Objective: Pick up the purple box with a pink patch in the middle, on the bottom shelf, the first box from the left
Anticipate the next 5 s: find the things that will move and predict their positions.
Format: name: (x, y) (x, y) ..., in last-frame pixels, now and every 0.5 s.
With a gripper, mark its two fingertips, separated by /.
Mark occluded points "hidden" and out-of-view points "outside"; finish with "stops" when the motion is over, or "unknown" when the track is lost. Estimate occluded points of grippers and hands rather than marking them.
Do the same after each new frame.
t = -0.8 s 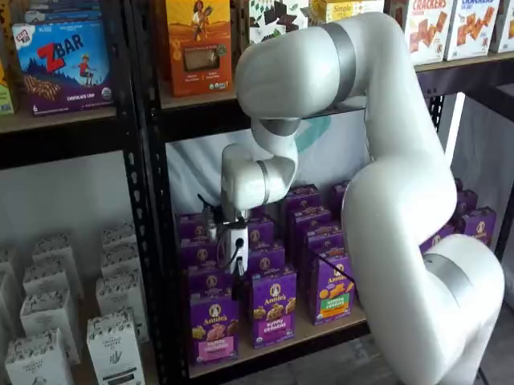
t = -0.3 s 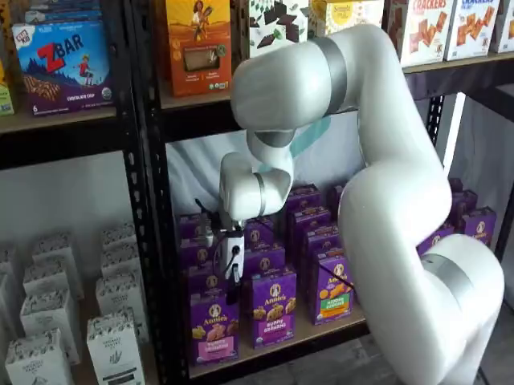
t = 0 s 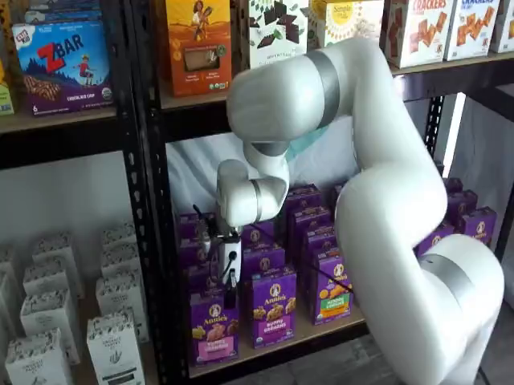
purple box with pink patch: (214, 328) (214, 328) (214, 328) (214, 328) (214, 328) (214, 329) (214, 330) (216, 333) (220, 336) (230, 334) (243, 325)
robot gripper: (230, 309)/(222, 292) (228, 314)/(221, 298) (229, 320)/(221, 302) (229, 321)/(222, 305) (229, 322)/(223, 307) (229, 322)/(224, 310) (228, 322)/(225, 312) (229, 321)/(226, 311) (233, 320)/(229, 311) (243, 316)/(239, 307) (256, 306)/(252, 298)

